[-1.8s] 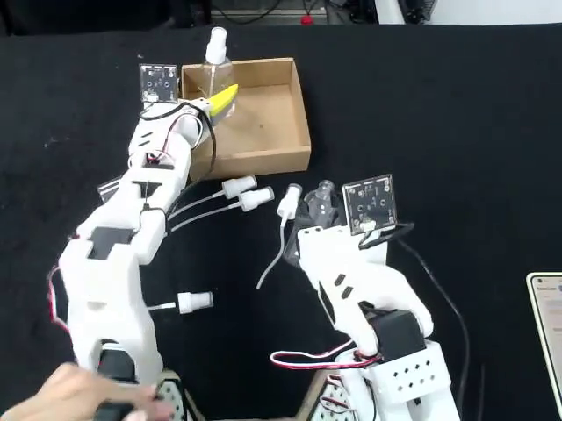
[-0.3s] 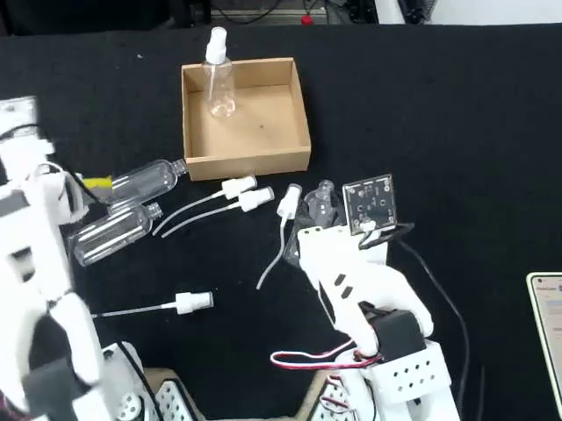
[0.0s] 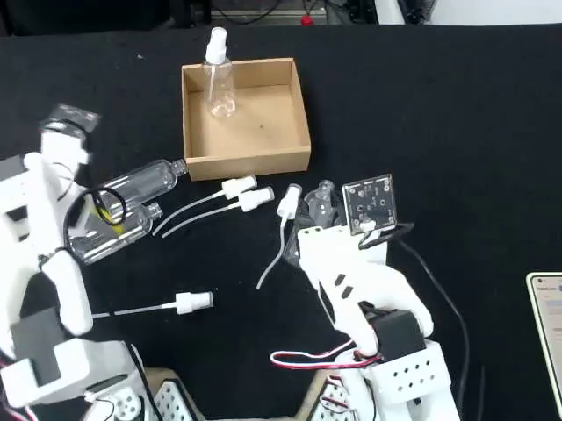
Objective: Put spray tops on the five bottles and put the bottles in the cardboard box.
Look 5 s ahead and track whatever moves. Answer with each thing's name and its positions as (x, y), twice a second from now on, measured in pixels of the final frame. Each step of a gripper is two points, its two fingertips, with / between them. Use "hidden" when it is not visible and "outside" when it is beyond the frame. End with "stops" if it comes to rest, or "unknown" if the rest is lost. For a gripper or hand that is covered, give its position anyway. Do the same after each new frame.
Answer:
white spray top with tube: (167, 305) (167, 305) (167, 305) (167, 305) (167, 305) (167, 305) (170, 294) (197, 275) stops
left gripper: (123, 233)/(100, 202) (126, 251)/(103, 216) (107, 263)/(85, 226) (74, 266)/(46, 237) (46, 275)/(18, 250) (31, 289)/(4, 265) stops
right gripper: (286, 250)/(306, 209) (286, 250)/(305, 209) (262, 239)/(288, 226) (190, 294)/(211, 268) (187, 314)/(200, 282) (183, 329)/(195, 291) (186, 316)/(195, 298) (212, 291)/(220, 275) (211, 291)/(219, 274) (216, 290)/(222, 271) (226, 286)/(228, 265)

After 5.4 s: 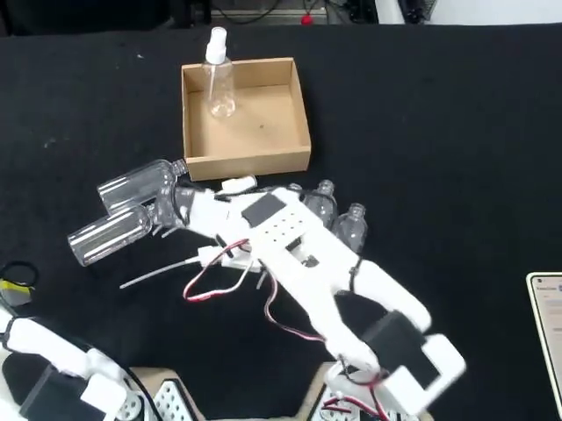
white spray top with tube: (197, 261) (197, 261) (197, 261) (197, 261) (200, 278) (206, 280) (207, 281) (205, 276) (205, 274) (205, 278) (204, 279)
left gripper: (31, 290)/(4, 266) (31, 290)/(4, 266) (31, 290)/(4, 266) (18, 298)/(0, 276) (18, 298)/(0, 276) (18, 298)/(0, 276) (18, 298)/(0, 276) (18, 298)/(0, 276) (18, 298)/(0, 276) (18, 298)/(0, 276) (23, 298)/(4, 276)
right gripper: (224, 268)/(227, 246) (186, 279)/(202, 253) (167, 270)/(193, 250) (162, 274)/(186, 253) (176, 285)/(198, 263) (181, 289)/(205, 262) (188, 289)/(213, 266) (189, 278)/(215, 259) (191, 268)/(216, 250) (192, 265)/(215, 249) (194, 263)/(214, 248)

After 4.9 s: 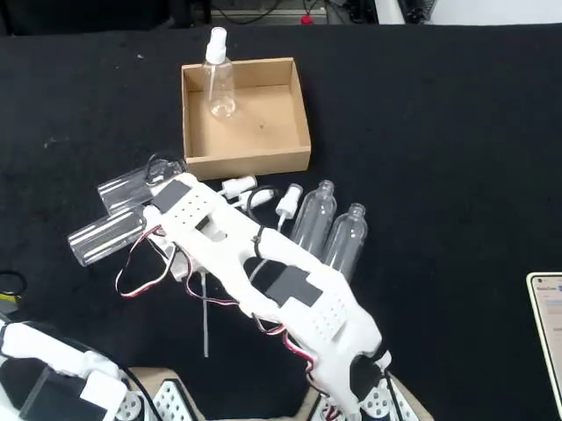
white spray top with tube: (204, 279) hidden hidden hidden hidden hidden hidden hidden hidden (278, 226) (311, 226)
left gripper: (18, 298)/(0, 276) (42, 296)/(18, 275) (66, 293)/(35, 273) (85, 291)/(49, 275) (95, 290)/(57, 282) (95, 290)/(57, 282) (95, 290)/(57, 282) (99, 289)/(61, 281) (119, 283)/(81, 271) (133, 271)/(97, 252) (131, 255)/(103, 225)
right gripper: (193, 263)/(213, 248) (199, 265)/(217, 250) (204, 266)/(221, 251) (203, 271)/(220, 255) (196, 277)/(213, 260) (209, 272)/(225, 256) (214, 280)/(231, 262) (216, 269)/(233, 253) (227, 238)/(246, 224) (254, 214)/(275, 202) (289, 212)/(310, 201)

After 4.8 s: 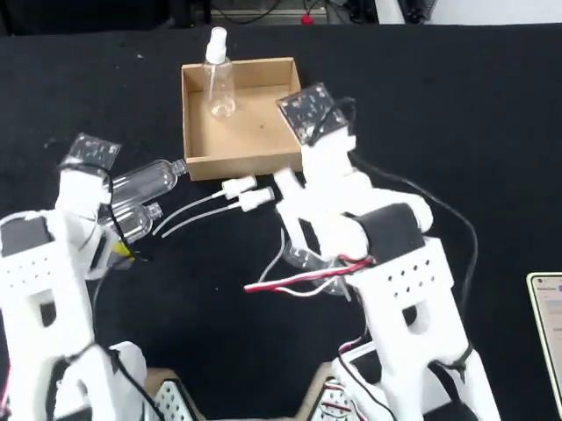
white spray top with tube: (307, 219) (316, 237) stops
clear plastic bottle: (113, 234) (113, 234) (113, 234) (115, 235) (116, 236) (123, 242) (141, 254) (165, 269) (188, 283) (188, 278) (188, 273)
left gripper: (134, 259)/(104, 232) (126, 248)/(103, 215) (128, 253)/(105, 218) (131, 258)/(108, 220) (133, 259)/(110, 221) (136, 265)/(113, 228) (151, 279)/(128, 242) (173, 296)/(150, 258) (195, 314)/(172, 274) (199, 300)/(175, 267) (203, 289)/(177, 260)
right gripper: (286, 206)/(307, 195) (293, 222)/(314, 210) stops

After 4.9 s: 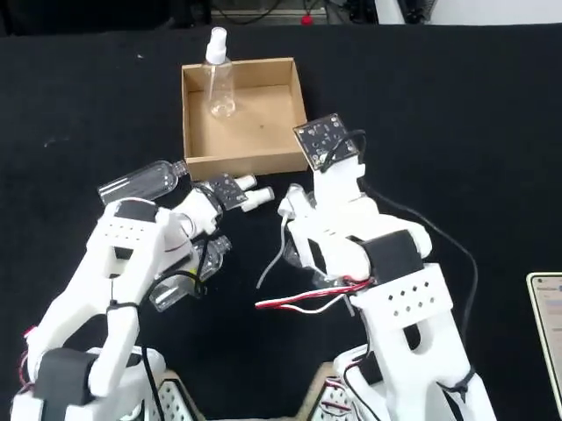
white spray top with tube: (317, 235) (317, 235) (317, 235) (323, 167) (328, 110) (330, 98) (325, 82) (310, 60) (287, 64) (264, 67) (264, 72)
clear plastic bottle: (188, 274) (188, 271) (182, 266) (175, 226) (174, 193) (194, 184) (211, 184) (222, 193) (235, 199) stops
left gripper: (202, 289)/(177, 261) (206, 288)/(180, 257) (198, 276)/(176, 251) (194, 239)/(164, 218) (196, 206)/(159, 190) (220, 195)/(180, 183) (241, 192)/(197, 180) (254, 197)/(208, 184) (266, 203)/(218, 188) (269, 199)/(219, 185) (269, 197)/(219, 184)
right gripper: (295, 220)/(316, 209) (295, 220)/(316, 209) (295, 220)/(316, 209) (303, 148)/(327, 145) (310, 87)/(337, 93) (316, 73)/(343, 82) (313, 56)/(340, 67) (293, 35)/(323, 46) (270, 40)/(301, 48) (246, 41)/(279, 47) (246, 46)/(281, 52)

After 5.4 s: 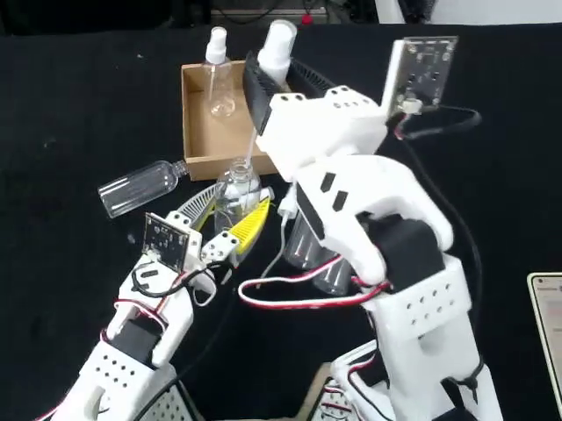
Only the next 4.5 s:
white spray top with tube: (269, 77) (260, 102) (251, 126) (242, 151) (244, 153) (241, 165) (238, 167) (237, 159) (232, 160) (228, 162)
left gripper: (269, 197)/(219, 184) (269, 198)/(220, 184) (269, 199)/(220, 184) (269, 200)/(221, 183) (269, 202)/(221, 183) (265, 203)/(221, 182) (262, 203)/(219, 183) (260, 200)/(217, 182) (257, 198)/(213, 182) (256, 198)/(212, 182)
right gripper: (250, 53)/(286, 58) (243, 78)/(277, 80) (236, 104)/(268, 102) (228, 129)/(259, 124) (230, 132)/(262, 126) (226, 144)/(256, 138) (221, 146)/(251, 139) (226, 146)/(260, 133) (223, 152)/(258, 134) (229, 156)/(264, 134)

